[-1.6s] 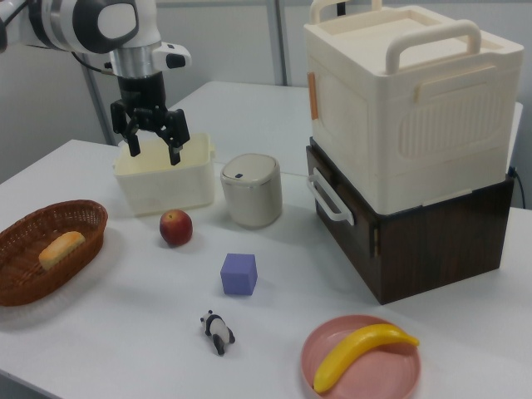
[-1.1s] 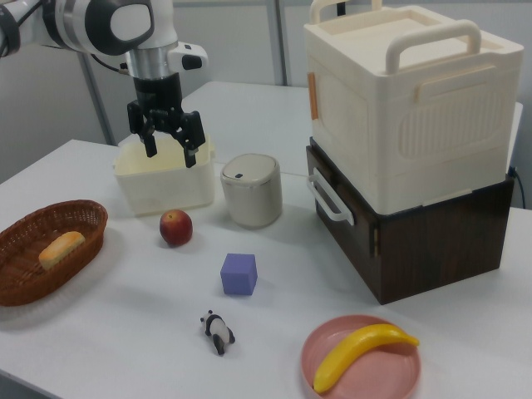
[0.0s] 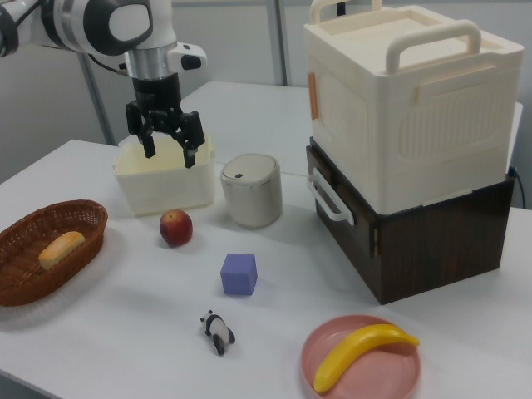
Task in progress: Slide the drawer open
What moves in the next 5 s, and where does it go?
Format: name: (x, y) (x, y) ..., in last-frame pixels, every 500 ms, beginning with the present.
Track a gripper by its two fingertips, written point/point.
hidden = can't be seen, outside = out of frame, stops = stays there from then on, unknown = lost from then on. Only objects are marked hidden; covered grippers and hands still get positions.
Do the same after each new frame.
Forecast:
gripper: (191, 167)/(154, 158) (231, 161)/(185, 167) (259, 161)/(214, 175) (285, 174)/(243, 189) (313, 177)/(272, 193) (319, 186)/(279, 202) (326, 189)/(287, 205) (327, 191)/(289, 208) (328, 190)/(290, 207) (329, 194)/(295, 209) (329, 195)/(296, 209)

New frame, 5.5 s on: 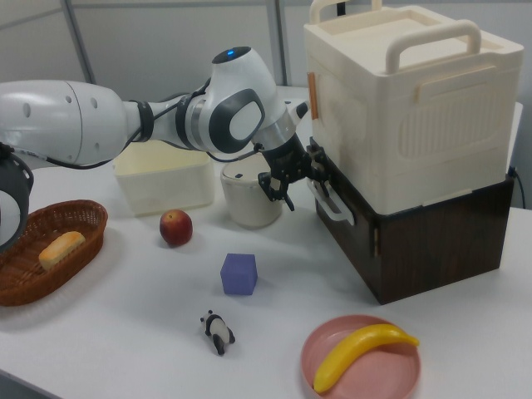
wooden drawer with white handle: (377, 196) (377, 196) (377, 196) (377, 196) (377, 196) (376, 196) (374, 197) (372, 197) (371, 198) (368, 198) (364, 199)
gripper: (328, 195)/(296, 209) (327, 195)/(296, 208) (326, 193)/(295, 206) (326, 188)/(297, 199) (323, 189)/(298, 199) (323, 190)/(299, 200) (320, 194)/(305, 200) (317, 196)/(309, 199) (316, 196)/(309, 198) (316, 195)/(309, 198) (310, 197)/(304, 200)

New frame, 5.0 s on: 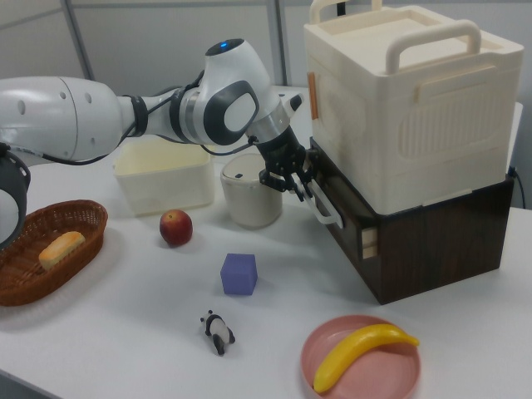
wooden drawer with white handle: (366, 199) (344, 204) (324, 210) (320, 211) (315, 212) stops
gripper: (311, 196)/(305, 199) (289, 203)/(283, 205) (269, 207)/(264, 209) (257, 210)/(252, 212) (260, 201)/(232, 211) (235, 192)/(196, 199) (201, 189)/(171, 185) (177, 163)/(147, 157) (195, 155)/(162, 141) (190, 154)/(158, 140) (185, 157)/(153, 142)

